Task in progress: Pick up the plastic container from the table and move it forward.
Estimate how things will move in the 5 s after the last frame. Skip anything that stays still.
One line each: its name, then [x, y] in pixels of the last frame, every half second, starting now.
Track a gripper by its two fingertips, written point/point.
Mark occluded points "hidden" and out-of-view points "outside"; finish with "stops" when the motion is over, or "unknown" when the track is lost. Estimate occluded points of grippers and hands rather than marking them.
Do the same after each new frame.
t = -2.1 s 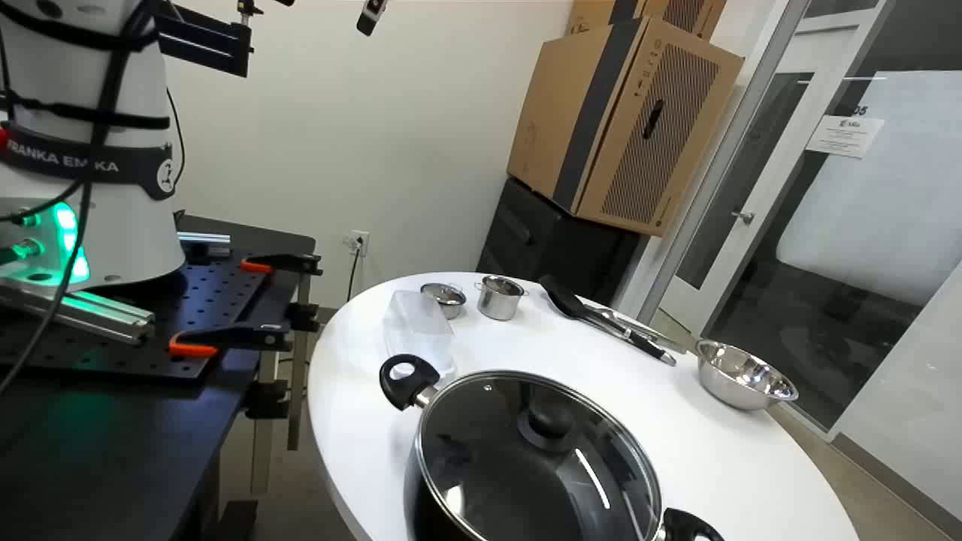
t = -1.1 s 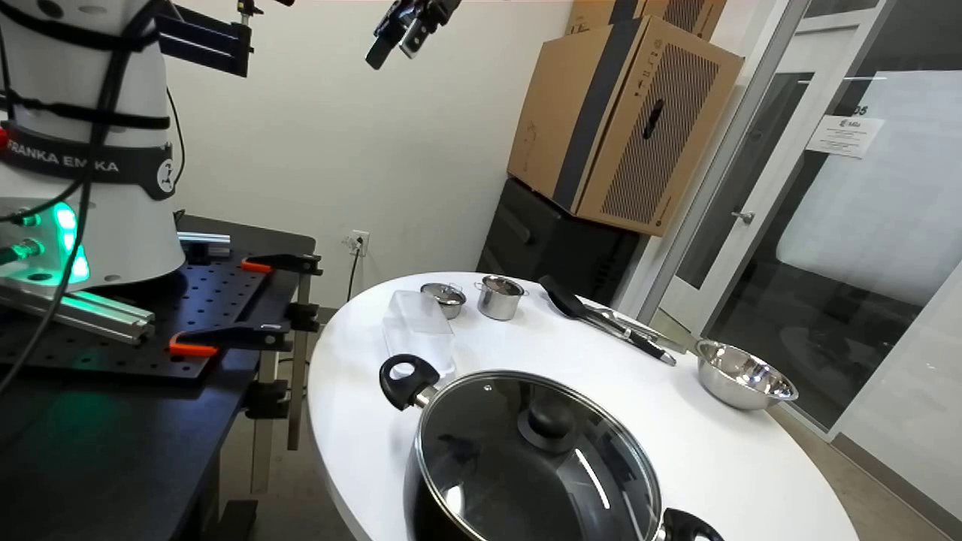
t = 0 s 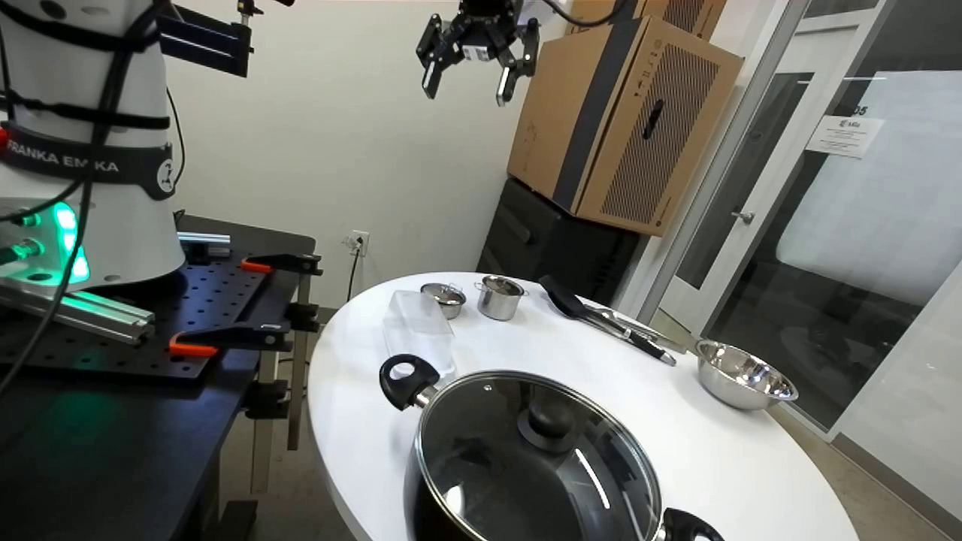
gripper: [500, 99]/[433, 95] [511, 170]/[447, 156] [509, 178]/[448, 164] [480, 213]/[426, 197] [423, 248]/[375, 230] [426, 251]/[379, 234] [445, 262]/[398, 255] [445, 280]/[396, 279] [451, 296]/[401, 297] [446, 310]/[397, 310] [447, 315]/[398, 316]

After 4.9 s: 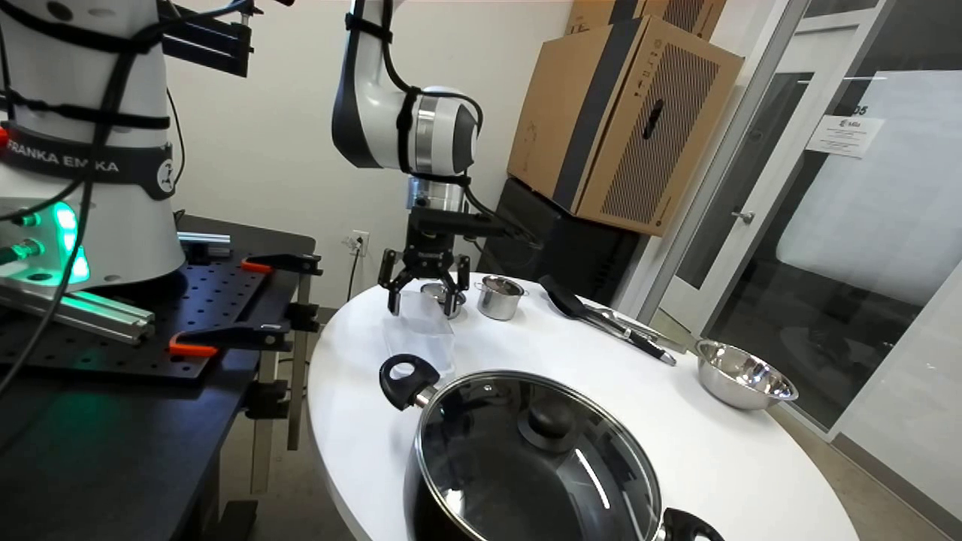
clear plastic container: [419, 335] [420, 334] [421, 334] [410, 330] [405, 323] [430, 297] [478, 294] [514, 309] [516, 325] [516, 338] [516, 348]
gripper: [446, 314]/[398, 315] [447, 318]/[399, 319] [445, 320]/[401, 322] [437, 317]/[393, 317] [427, 313]/[381, 311] [452, 285]/[406, 287] [502, 283]/[454, 282] [547, 302]/[498, 295] [544, 323]/[498, 314] [544, 329]/[500, 321] [542, 355]/[497, 343]

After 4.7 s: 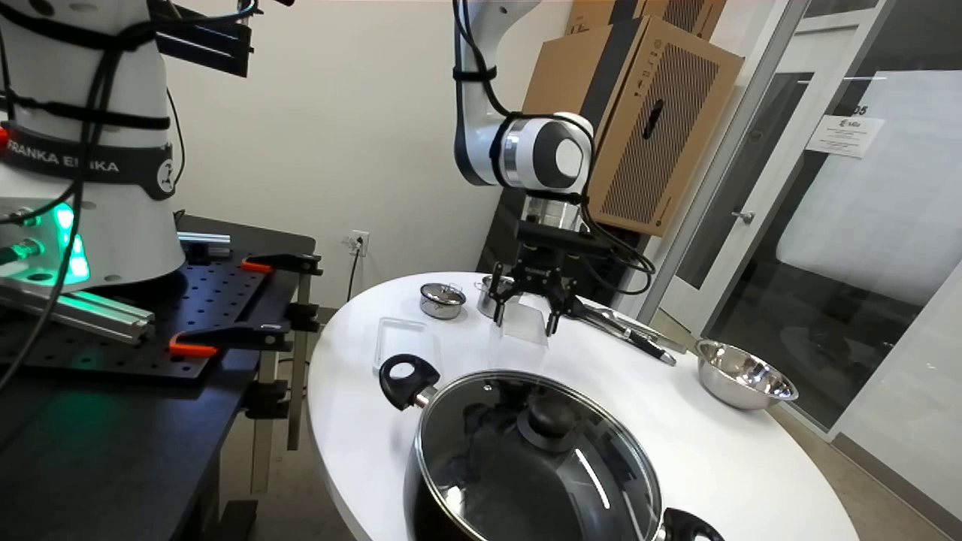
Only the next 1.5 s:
clear plastic container: [517, 343] [515, 351] [514, 360] [513, 367]
gripper: [546, 335]/[501, 326] [540, 362]/[495, 350] [545, 353]/[497, 339] [532, 280]/[485, 273]

